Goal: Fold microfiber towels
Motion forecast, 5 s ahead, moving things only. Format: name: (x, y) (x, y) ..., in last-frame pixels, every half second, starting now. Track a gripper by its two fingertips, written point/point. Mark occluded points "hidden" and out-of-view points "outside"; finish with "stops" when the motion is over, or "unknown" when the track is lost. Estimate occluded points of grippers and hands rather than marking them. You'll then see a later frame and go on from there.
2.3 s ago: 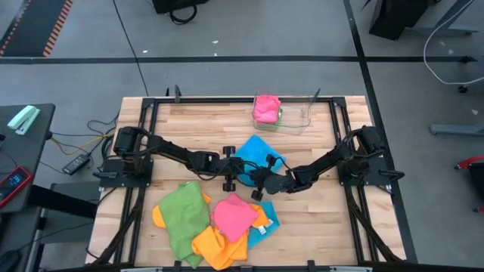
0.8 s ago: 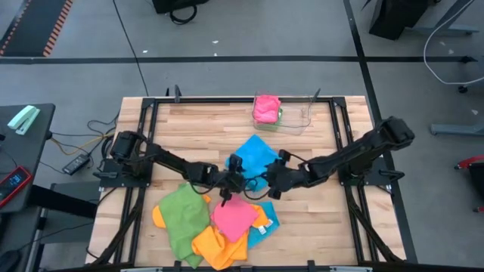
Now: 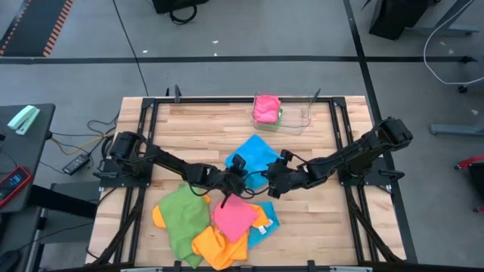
robot's left gripper: (247, 172)/(247, 172) (240, 171)/(240, 172) (236, 174)/(235, 176) (235, 173)/(233, 178) (242, 174)/(241, 179) (241, 175)/(241, 180) (241, 176)/(240, 180) (240, 176)/(240, 180) (237, 177)/(236, 180) (233, 179)/(232, 183) (232, 178)/(232, 182)
robot's right gripper: (263, 174)/(267, 165) (265, 173)/(268, 163) (266, 170)/(270, 161) (266, 168)/(270, 160) (264, 165)/(268, 157) (255, 169)/(258, 161) (263, 159)/(267, 151) (269, 155)/(273, 147) (265, 172)/(265, 163) (264, 183)/(262, 172) (265, 184)/(260, 171)

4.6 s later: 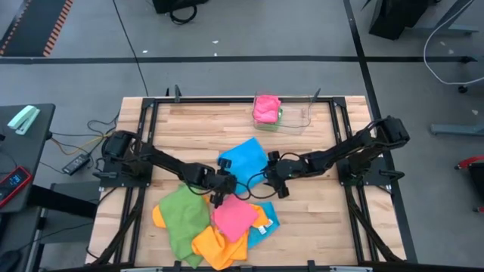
robot's left gripper: (232, 179)/(231, 183) (232, 178)/(232, 182) (233, 178)/(232, 183) (236, 174)/(235, 180) (235, 177)/(235, 182) (235, 178)/(234, 182) (236, 180)/(236, 186) (241, 175)/(242, 188) (249, 174)/(253, 187) (253, 173)/(257, 185) (238, 178)/(239, 188)
robot's right gripper: (264, 183)/(261, 171) (266, 183)/(260, 171) (272, 176)/(265, 166) (277, 171)/(269, 162) (275, 172)/(270, 166) (272, 172)/(271, 170) (272, 174)/(271, 173) (269, 175)/(268, 173) stops

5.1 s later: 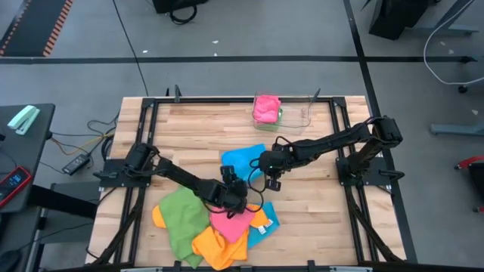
blue microfiber towel: (245, 165) (245, 166) (248, 170) (252, 176) (255, 182) (255, 181) (255, 179) stops
robot's left gripper: (237, 179)/(238, 188) (234, 180)/(235, 189) (235, 183)/(235, 185) (238, 193)/(238, 193) (238, 184)/(238, 185) (239, 179)/(239, 180) (239, 173)/(239, 174) (239, 171)/(239, 173) (239, 169)/(238, 173) (237, 165)/(237, 176) (243, 173)/(243, 182)
robot's right gripper: (266, 172)/(267, 171) (266, 173)/(267, 171) (268, 176)/(268, 174) (274, 188)/(274, 186) (275, 192)/(275, 190) (276, 180)/(276, 179) (276, 175)/(276, 173) (276, 172)/(276, 171) (276, 174)/(277, 169) (280, 176)/(281, 168) (273, 181)/(273, 172)

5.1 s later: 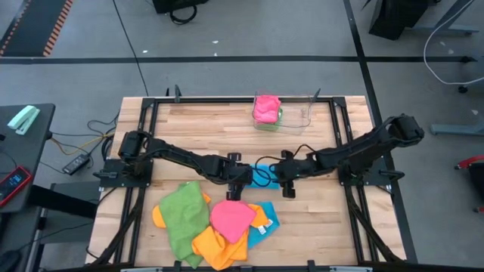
robot's left gripper: (242, 173)/(242, 182) (252, 177)/(252, 187) (254, 178)/(253, 190) (254, 179)/(252, 189) (251, 180)/(251, 183) (249, 179)/(249, 181) (249, 179)/(249, 180) (249, 178)/(249, 180) (249, 180)/(249, 183) (260, 179)/(261, 191) (259, 175)/(261, 184)
robot's right gripper: (272, 182)/(272, 173) (270, 176)/(271, 167) (270, 176)/(272, 167) (270, 176)/(271, 168) (270, 180)/(271, 171) (265, 194)/(264, 184) (261, 192)/(260, 180) (263, 182)/(263, 172) (265, 178)/(265, 174) (265, 179)/(265, 178) (263, 181)/(263, 179)

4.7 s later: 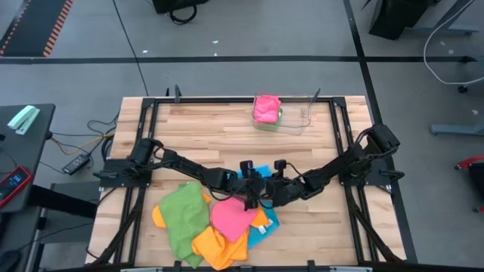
robot's left gripper: (261, 176)/(263, 188) (258, 176)/(259, 183) (257, 180)/(257, 181) (258, 179)/(258, 181) (256, 184)/(256, 190) (254, 182)/(255, 192) (255, 179)/(256, 187) (255, 179)/(256, 188) (257, 178)/(258, 186) (256, 182)/(257, 190) (249, 181)/(251, 188)
robot's right gripper: (264, 179)/(264, 177) (263, 180)/(263, 179) (266, 185)/(266, 178) (268, 184)/(267, 176) (269, 179)/(269, 179) (277, 170)/(277, 170) (280, 167)/(279, 167) (277, 172)/(276, 172) (273, 178)/(272, 178) (270, 181)/(269, 181) (268, 182)/(267, 182)

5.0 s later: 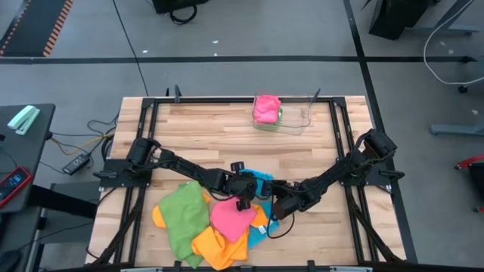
robot's left gripper: (249, 181)/(251, 188) (250, 181)/(251, 188) (249, 181)/(250, 189) (249, 182)/(250, 189) (249, 182)/(250, 190) (249, 183)/(250, 190) (249, 183)/(250, 190) (249, 183)/(250, 190) (247, 186)/(248, 192) (250, 187)/(250, 194) (262, 184)/(263, 193)
robot's right gripper: (268, 182)/(267, 182) (267, 183)/(264, 183) (267, 186)/(262, 180) (271, 186)/(268, 178) (277, 184)/(277, 175) (278, 189)/(279, 180) (279, 194)/(281, 185) (276, 196)/(279, 187) (271, 190)/(274, 182) stops

